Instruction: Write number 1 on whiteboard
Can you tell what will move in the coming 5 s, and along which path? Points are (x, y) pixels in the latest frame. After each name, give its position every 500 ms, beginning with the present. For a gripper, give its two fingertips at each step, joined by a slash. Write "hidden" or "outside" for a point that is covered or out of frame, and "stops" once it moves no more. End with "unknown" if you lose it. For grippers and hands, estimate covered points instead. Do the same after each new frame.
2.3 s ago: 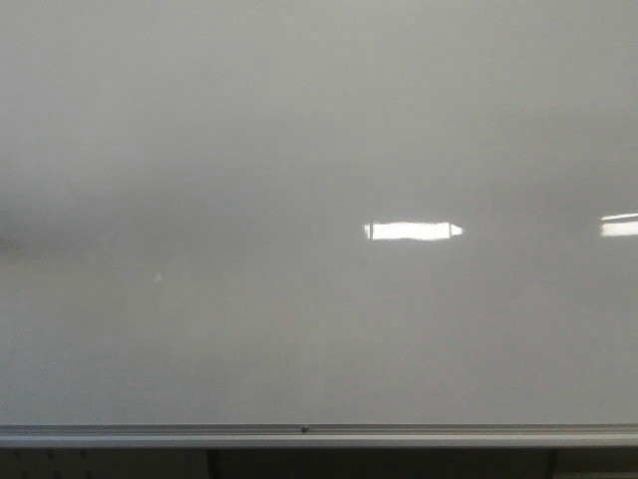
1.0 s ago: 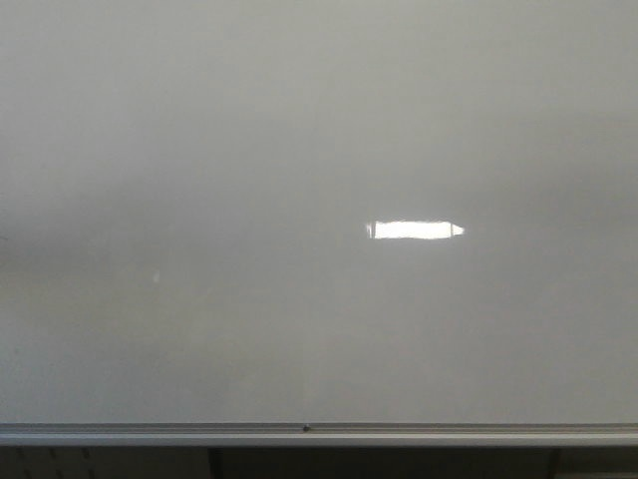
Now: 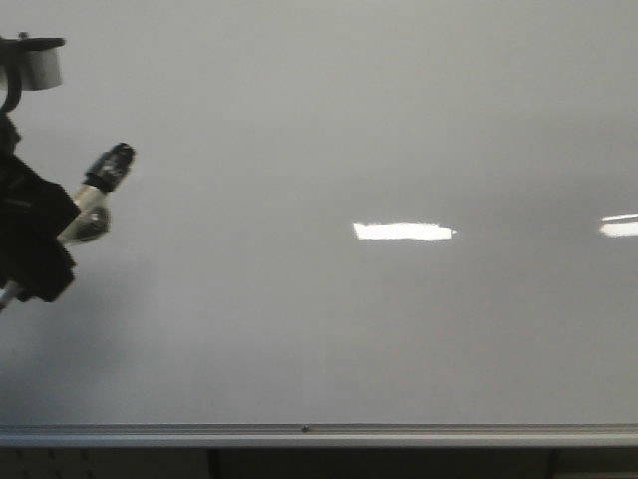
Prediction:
black-tipped whiteboard marker wrapped with tape: (66, 229) (129, 229) (193, 229) (256, 230) (255, 227) (254, 224) (375, 137) (526, 29) (534, 18) (514, 30) (506, 62)
left gripper: (60, 289)/(67, 271) (105, 318)/(120, 293) (150, 347)/(173, 315) (195, 376)/(225, 337) (195, 373)/(225, 334) (195, 370)/(224, 331) (215, 301)/(244, 261) (240, 217)/(269, 174) (242, 208)/(269, 167) stops
right gripper: outside outside outside (320, 1)/(384, 168) (290, 60)/(350, 185) (306, 112)/(342, 176) outside outside outside (495, 0)/(510, 12) (495, 15)/(510, 38)

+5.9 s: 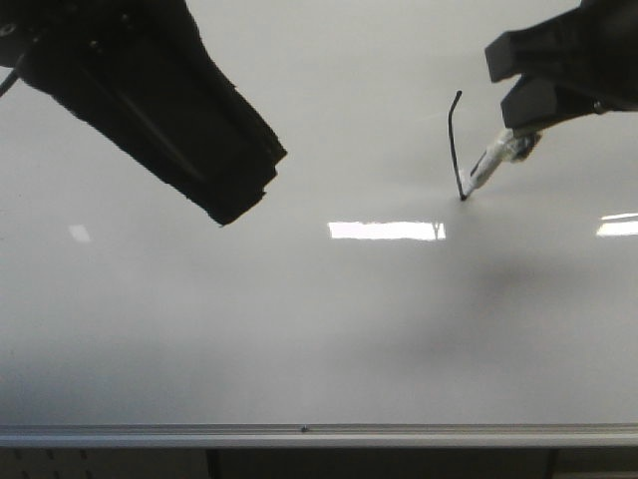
black-tipped whiteboard marker wrapped with tape: (506, 145) (476, 100) (431, 68) (402, 68) (334, 10) (312, 0) (286, 32) (238, 94) hidden hidden hidden
left gripper: (242, 208)/(269, 167) (246, 203)/(279, 154) (257, 174)/(299, 107) (279, 118)/(315, 52) (308, 88)/(325, 42) (309, 91)/(317, 56) (272, 122)/(282, 96) (209, 172)/(225, 149) outside outside outside
right gripper: (493, 62)/(510, 116) (517, 33)/(517, 102) outside (478, 12)/(494, 22) outside outside outside outside outside outside outside

